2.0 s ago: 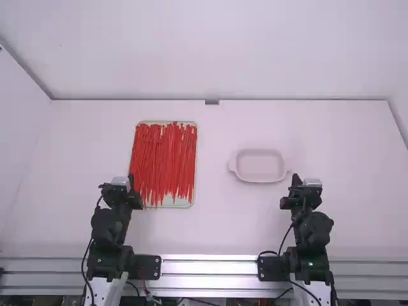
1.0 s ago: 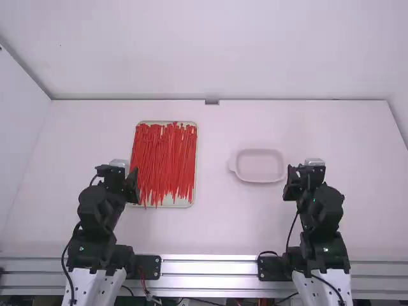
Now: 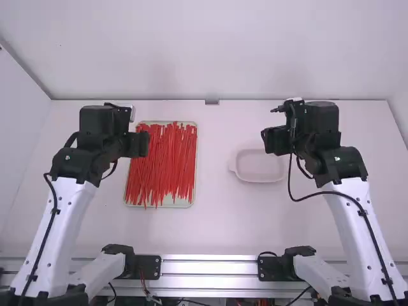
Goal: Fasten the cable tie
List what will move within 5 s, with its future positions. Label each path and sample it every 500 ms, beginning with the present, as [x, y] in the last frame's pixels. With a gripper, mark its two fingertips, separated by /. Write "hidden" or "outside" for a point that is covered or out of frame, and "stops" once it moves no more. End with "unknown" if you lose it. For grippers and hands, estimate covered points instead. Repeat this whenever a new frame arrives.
robot's left gripper: [123, 135]/[149, 137] [124, 126]/[154, 128] [122, 124]/[153, 126] [122, 122]/[152, 124] [122, 119]/[152, 120] [131, 112]/[160, 113] [143, 112]/[169, 113] [152, 114]/[176, 114] [159, 117]/[182, 116] [162, 121]/[183, 120] [165, 124]/[184, 123]
robot's right gripper: [262, 132]/[288, 127] [252, 122]/[283, 115] [257, 122]/[289, 116] [261, 121]/[293, 117] stops

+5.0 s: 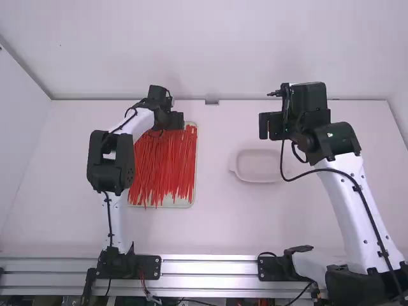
robot's left gripper: [165, 124]/[184, 123] [168, 123]/[184, 122] [170, 124]/[186, 123] [170, 124]/[186, 123] [170, 125]/[183, 123] [171, 128]/[182, 127] [171, 127]/[178, 126] stops

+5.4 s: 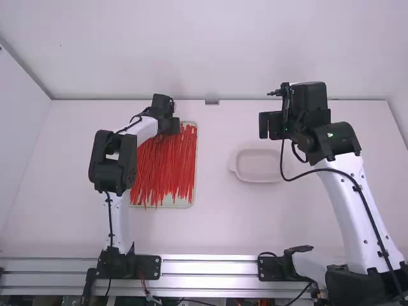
red cable tie: [173, 157] [173, 157] [173, 157] [173, 155] [168, 145] [158, 145] [154, 153] [165, 148] [179, 144] [192, 143] [198, 142]
robot's left gripper: [172, 127]/[176, 127] [172, 129]/[176, 129] [174, 129]/[175, 129] [173, 125]/[174, 125] [166, 103]/[166, 103] [152, 101]/[153, 101] [147, 116]/[148, 116] [160, 109]/[160, 109] [176, 103]/[176, 103] [190, 101]/[190, 102] [191, 101]/[192, 101]
robot's right gripper: [261, 120]/[294, 116] [261, 120]/[294, 116] [261, 120]/[294, 116] [261, 120]/[294, 116] [261, 120]/[294, 116] [258, 120]/[289, 115] [231, 118]/[256, 105] [197, 130]/[217, 109] [184, 142]/[201, 121] [184, 135]/[201, 119] [190, 129]/[195, 124]

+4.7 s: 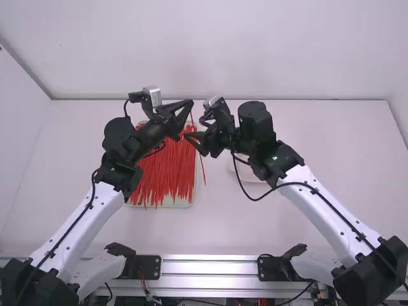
red cable tie: [198, 143] [200, 139] [207, 133] [229, 119] [215, 122] [207, 127] [205, 129] [203, 131] [202, 132] [200, 129] [195, 122]
robot's left gripper: [191, 101]/[191, 101] [191, 100]/[192, 101] [186, 97]/[196, 102] [174, 88]/[195, 103] [186, 85]/[193, 118] [189, 91]/[191, 117] [198, 101]/[198, 117] [201, 102]/[201, 112] [202, 106]/[202, 106] [197, 97]/[197, 97] [195, 90]/[195, 90]
robot's right gripper: [186, 134]/[199, 120] [193, 127]/[193, 127] [203, 119]/[203, 119] [224, 108]/[224, 108] [209, 115]/[209, 115] [201, 120]/[201, 120] [197, 125]/[197, 125] [197, 125]/[197, 125] [197, 125]/[197, 125] [197, 141]/[199, 109] [219, 133]/[227, 104]

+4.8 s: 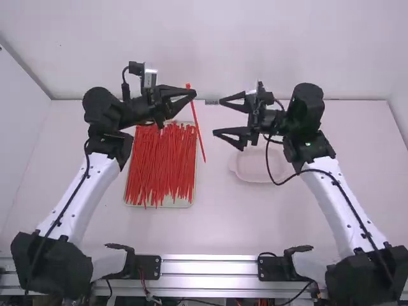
red cable tie: [196, 122] [193, 121] [195, 133] [195, 140] [196, 139] [196, 141] [196, 141] [197, 138] [197, 133] [200, 130] [199, 121]
robot's left gripper: [194, 91]/[194, 91] [191, 88]/[191, 88] [194, 97]/[194, 97] [197, 102]/[197, 102] [196, 100]/[196, 100] [198, 103]/[198, 103] stops
robot's right gripper: [215, 130]/[221, 101] [221, 144]/[226, 110] [217, 161]/[213, 131] [210, 156]/[205, 133] [201, 162]/[195, 145] [197, 162]/[194, 154] [193, 161]/[193, 160] [194, 159]/[194, 159] [193, 155]/[193, 155] [199, 152]/[199, 152] [199, 118]/[199, 118]

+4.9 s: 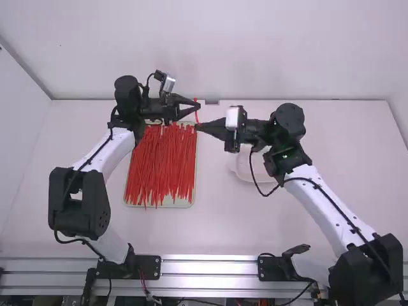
robot's right gripper: [196, 125]/[196, 125] [201, 117]/[201, 117] [193, 128]/[193, 128] [193, 129]/[193, 129] [191, 129]/[191, 129] [190, 127]/[190, 127] [190, 127]/[190, 127] [190, 126]/[190, 126] stops

